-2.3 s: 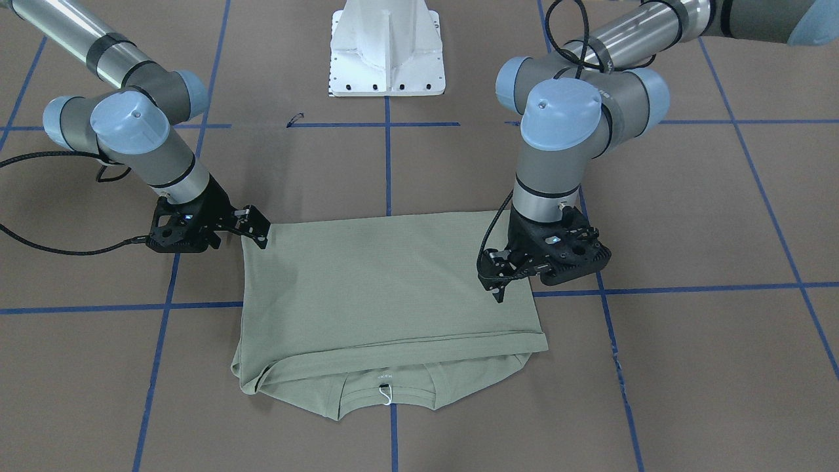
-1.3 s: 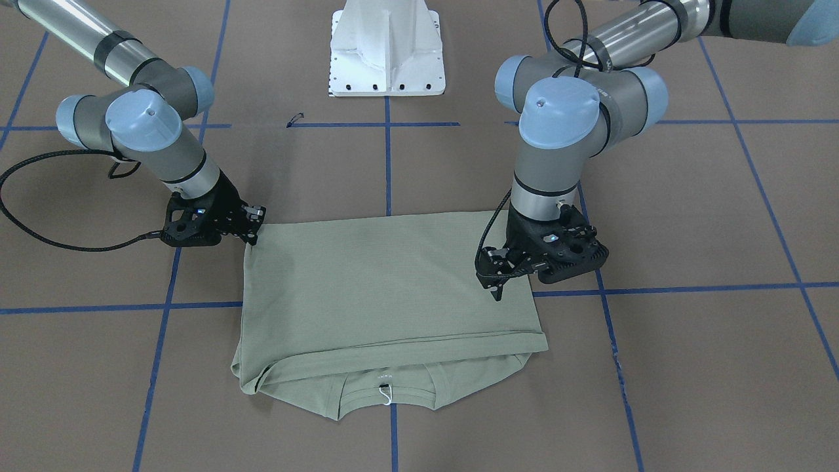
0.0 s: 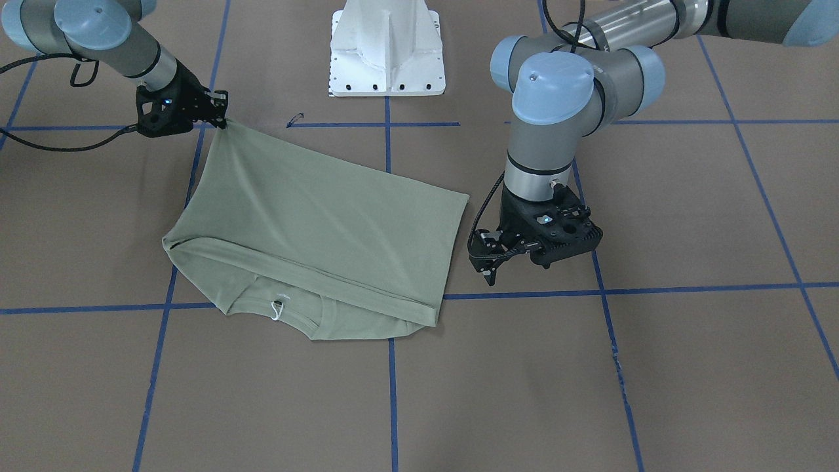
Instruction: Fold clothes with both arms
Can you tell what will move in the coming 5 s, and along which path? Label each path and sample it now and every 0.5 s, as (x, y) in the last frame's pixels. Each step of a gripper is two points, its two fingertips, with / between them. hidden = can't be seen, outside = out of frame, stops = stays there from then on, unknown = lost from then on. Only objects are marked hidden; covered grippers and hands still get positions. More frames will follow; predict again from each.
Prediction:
olive green shirt: (316, 237) (304, 218) (291, 198) (279, 179) (278, 177) (278, 177) (278, 177) (278, 177) (286, 181) (299, 188) (326, 212)
robot's left gripper: (541, 267)/(491, 282) (540, 265)/(489, 280) (525, 254)/(474, 266) (469, 200)/(424, 207) (425, 151)/(387, 159) (426, 158)/(389, 168) (429, 161)/(395, 171) (428, 164)/(400, 172) (413, 168)/(411, 169) (428, 189)/(426, 189) (469, 235)/(466, 236)
robot's right gripper: (224, 128)/(223, 128) (224, 59)/(223, 59) (238, 42)/(223, 46) (228, 67)/(191, 79) (204, 88)/(166, 99) (200, 92)/(162, 103) (199, 95)/(161, 105) (199, 95)/(161, 106) (198, 98)/(160, 108) (200, 102)/(162, 112) (204, 109)/(166, 118)

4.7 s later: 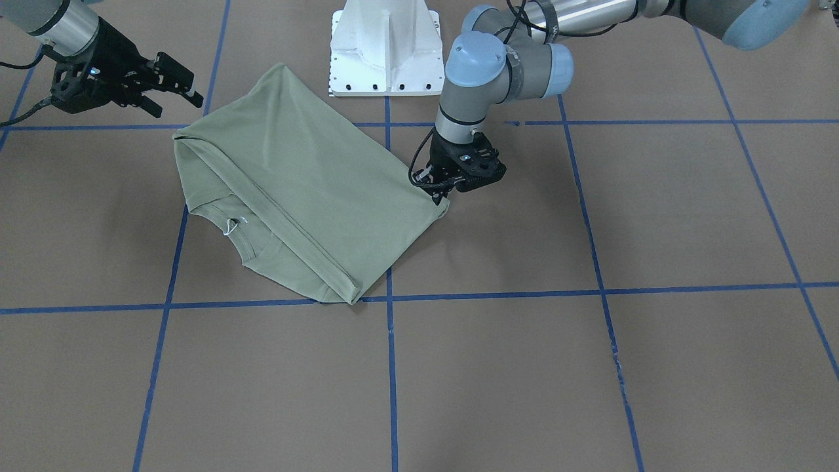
olive green shirt: (303, 190) (336, 222) (369, 254) (380, 274) (383, 290) (385, 303) stops
robot's left gripper: (438, 201)/(436, 202) (482, 250)/(480, 251) (502, 308)/(499, 309) (477, 387)/(474, 388) (470, 415)/(459, 417) (510, 406)/(461, 411) (533, 344)/(483, 347) (546, 281)/(496, 283) (550, 264)/(501, 265) stops
robot's right gripper: (201, 105)/(163, 115) (206, 109)/(167, 119) (206, 111)/(168, 121) (205, 112)/(167, 121) (205, 113)/(167, 122) (210, 119)/(172, 129) (239, 147)/(199, 157) (320, 155)/(274, 167) (344, 164)/(303, 179) (346, 167)/(312, 180) (341, 168)/(324, 175)

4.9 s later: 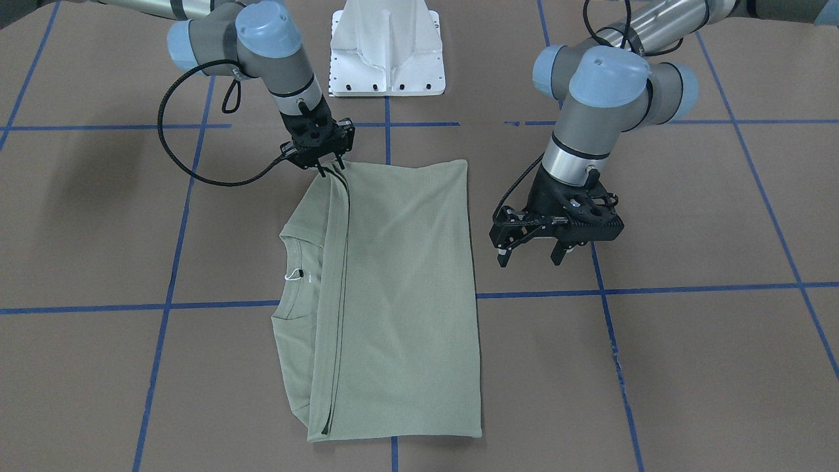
olive green shirt: (385, 303) (385, 303) (385, 303) (384, 302) (376, 294) (368, 287) stops
robot's left gripper: (551, 263)/(502, 265) (550, 262)/(501, 263) (547, 260)/(498, 261) (546, 260)/(497, 261) (544, 260)/(496, 261) (541, 259)/(493, 260) (536, 257)/(489, 257) (497, 227)/(454, 229) (445, 170)/(407, 176) (439, 158)/(405, 170) (442, 155)/(409, 168)
robot's right gripper: (341, 168)/(324, 175) (339, 169)/(323, 176) (335, 171)/(323, 176) (327, 173)/(327, 173) (307, 168)/(307, 168) (271, 159)/(271, 159) (276, 152)/(269, 155) (291, 148)/(251, 163) stops

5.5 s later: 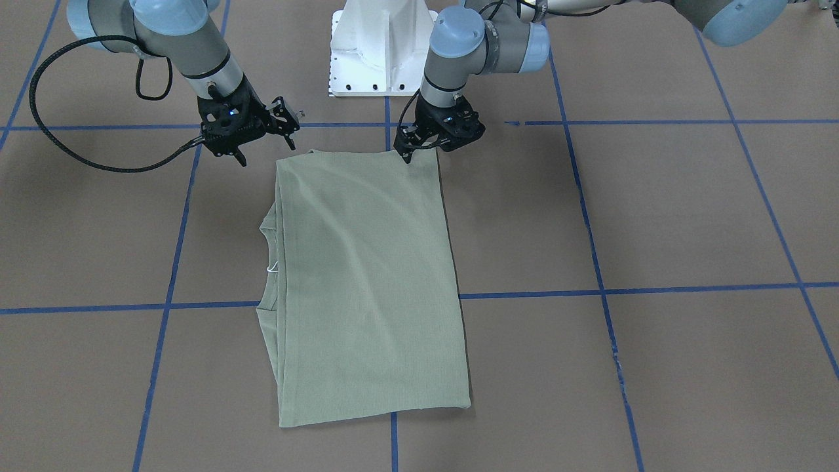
robot's left gripper: (438, 147)/(406, 160) (438, 147)/(406, 161) (437, 150)/(409, 163) (426, 154)/(414, 160) (421, 155)/(417, 156) (416, 151)/(414, 152) stops
robot's right gripper: (292, 149)/(247, 164) (291, 149)/(246, 164) (290, 150)/(246, 165) (290, 150)/(245, 165) (290, 150)/(245, 165) (304, 144)/(261, 150) (321, 144)/(283, 136) (312, 154)/(276, 141) (319, 162)/(283, 148) stops

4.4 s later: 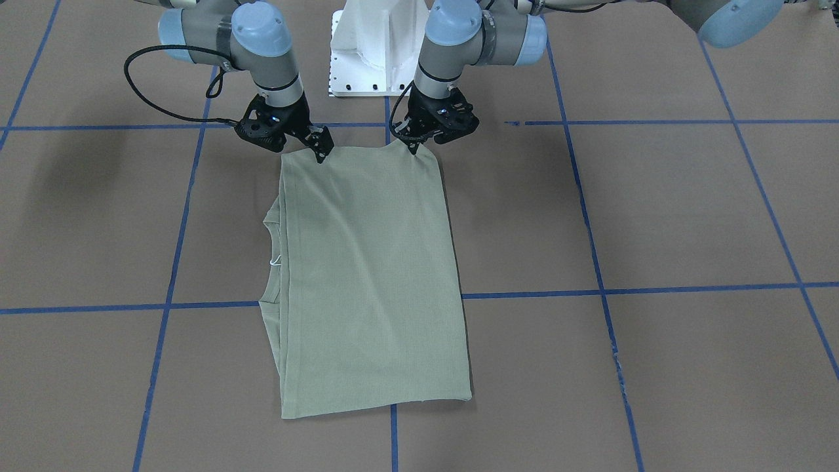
olive green shirt: (368, 281) (368, 281) (368, 280) (368, 280) (367, 279) (367, 277) (373, 235) (377, 202) (377, 208) (377, 218) (378, 236)
robot's left gripper: (414, 150)/(412, 151) (414, 151)/(412, 151) (414, 151)/(412, 152) (414, 151)/(412, 152) (414, 151)/(412, 152) (416, 148)/(414, 149) (422, 113)/(419, 114) (429, 68)/(426, 69) (430, 73)/(427, 73) (441, 127)/(439, 127) (448, 168)/(445, 168)
robot's right gripper: (320, 161)/(284, 147) (318, 161)/(282, 147) (316, 162)/(286, 149) (312, 160)/(295, 153) (313, 156)/(312, 155) (317, 151)/(315, 151) (324, 119)/(322, 118) (324, 71)/(322, 70) (326, 90)/(324, 90) (330, 141)/(329, 140) (328, 192)/(326, 191)

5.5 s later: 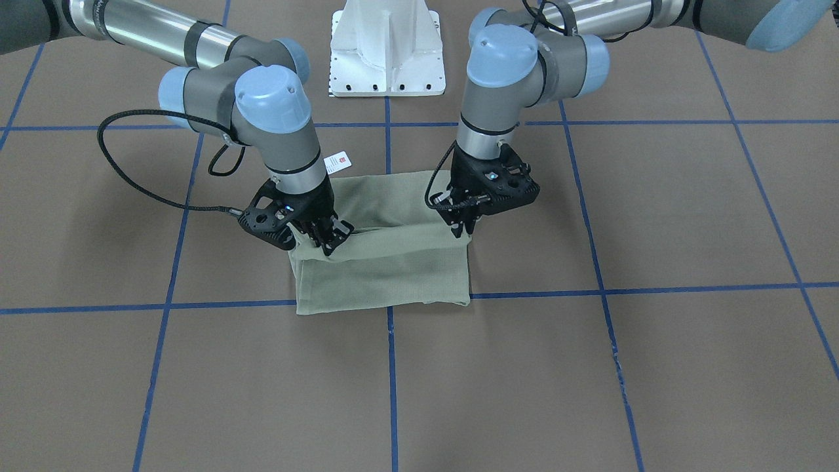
robot's left gripper: (464, 231)/(458, 233) (532, 272)/(489, 285) (569, 266)/(518, 274) (738, 269)/(676, 264) outside/(819, 210) outside outside outside outside outside outside/(838, 161)
robot's right gripper: (329, 253)/(324, 251) (314, 296)/(279, 280) (250, 316)/(200, 303) (27, 335)/outside outside outside outside outside outside outside outside

